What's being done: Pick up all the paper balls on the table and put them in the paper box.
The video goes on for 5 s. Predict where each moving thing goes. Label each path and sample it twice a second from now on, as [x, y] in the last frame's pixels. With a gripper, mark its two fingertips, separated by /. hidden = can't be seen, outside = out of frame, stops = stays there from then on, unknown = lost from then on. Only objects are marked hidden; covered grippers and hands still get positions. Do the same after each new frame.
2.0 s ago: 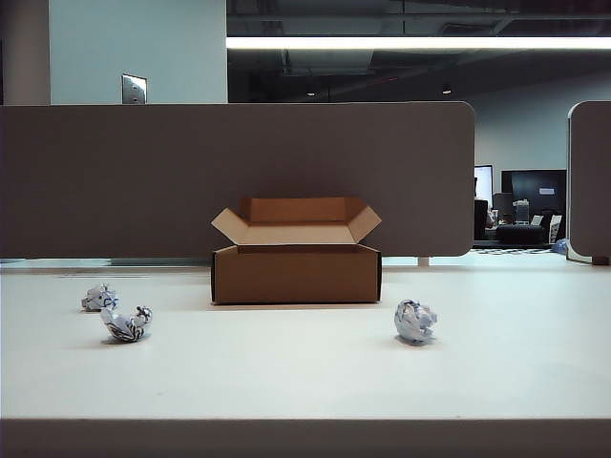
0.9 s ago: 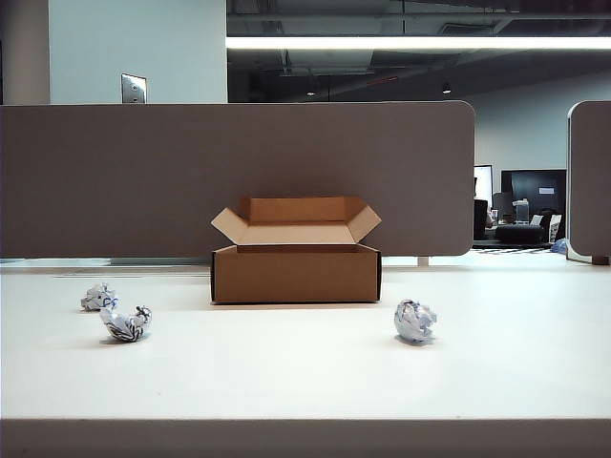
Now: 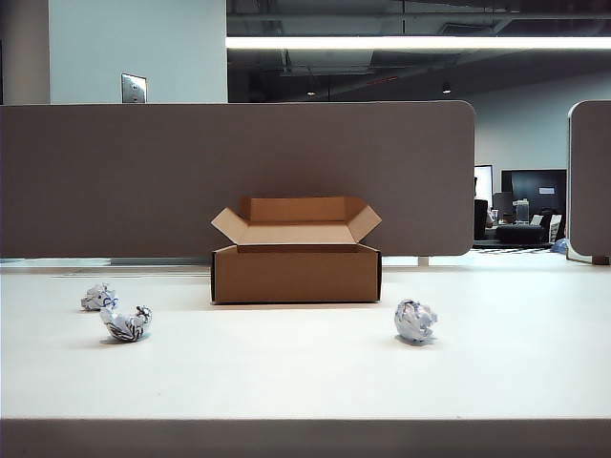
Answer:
round crumpled paper ball: [415, 322] [415, 322] [415, 322] [415, 322] [415, 322] [415, 322] [414, 322] [402, 322] [379, 319] stops
robot's left gripper: outside [25, 46]/[28, 46] [61, 181]/[76, 180] [90, 235]/[131, 230] [83, 264]/[126, 261] [84, 300]/[127, 297] [74, 305]/[117, 304] [72, 305]/[116, 304] [84, 299]/[126, 297] [91, 302]/[128, 298] [95, 306]/[132, 302]
robot's right gripper: outside [509, 46]/[509, 46] [443, 162]/[474, 166] [403, 224]/[468, 229] [394, 238]/[459, 242] [396, 241]/[461, 245] [385, 276]/[455, 289] [377, 326]/[436, 327] [394, 325]/[435, 323] [360, 316]/[413, 321] [339, 298]/[391, 306]

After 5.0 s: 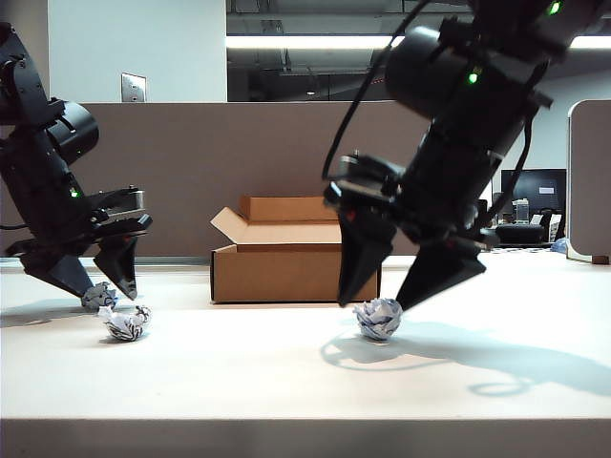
small crumpled paper ball: [99, 298] [110, 291] [121, 285] [177, 204] [253, 187] hidden hidden hidden hidden hidden hidden
round crumpled paper ball: [379, 319] [366, 283] [353, 248] [326, 158] [309, 208] hidden hidden hidden hidden hidden hidden
robot's left gripper: [95, 306]/[132, 302] [104, 306]/[124, 304] [117, 303]/[137, 299] [178, 208]/[193, 205] [254, 172]/[274, 163] [248, 185]/[274, 173] [157, 205]/[189, 195] [114, 258]/[147, 259] [104, 285]/[152, 296] [114, 298]/[166, 307] [112, 312]/[153, 320]
robot's right gripper: [339, 301]/[391, 308] [356, 328]/[382, 331] [344, 282]/[365, 284] [312, 162]/[330, 167] [294, 209]/[314, 213] [315, 199]/[346, 206] [345, 113]/[395, 122] [377, 81]/[428, 87] [383, 88]/[434, 94] stops

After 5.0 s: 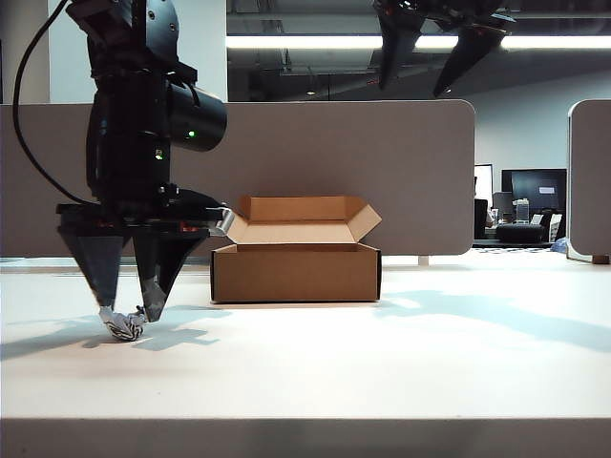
black-striped crumpled paper ball: [126, 324] [126, 324] [126, 324] [122, 322] [125, 322] [163, 275] [227, 189] hidden hidden hidden hidden
robot's left gripper: [110, 312]/[153, 320] [102, 313]/[148, 321] [105, 332]/[152, 338] [114, 333]/[141, 336] [125, 332]/[135, 334] [154, 294]/[165, 295] [245, 168]/[255, 166] [251, 201]/[287, 195] [255, 100]/[255, 100] outside outside
robot's right gripper: [383, 88]/[434, 94] [383, 88]/[434, 94] [385, 89]/[432, 94] [385, 89]/[432, 94] [385, 88]/[432, 94] [386, 89]/[433, 94] [387, 89]/[433, 94] [391, 90]/[438, 94] [416, 86]/[435, 88] outside outside

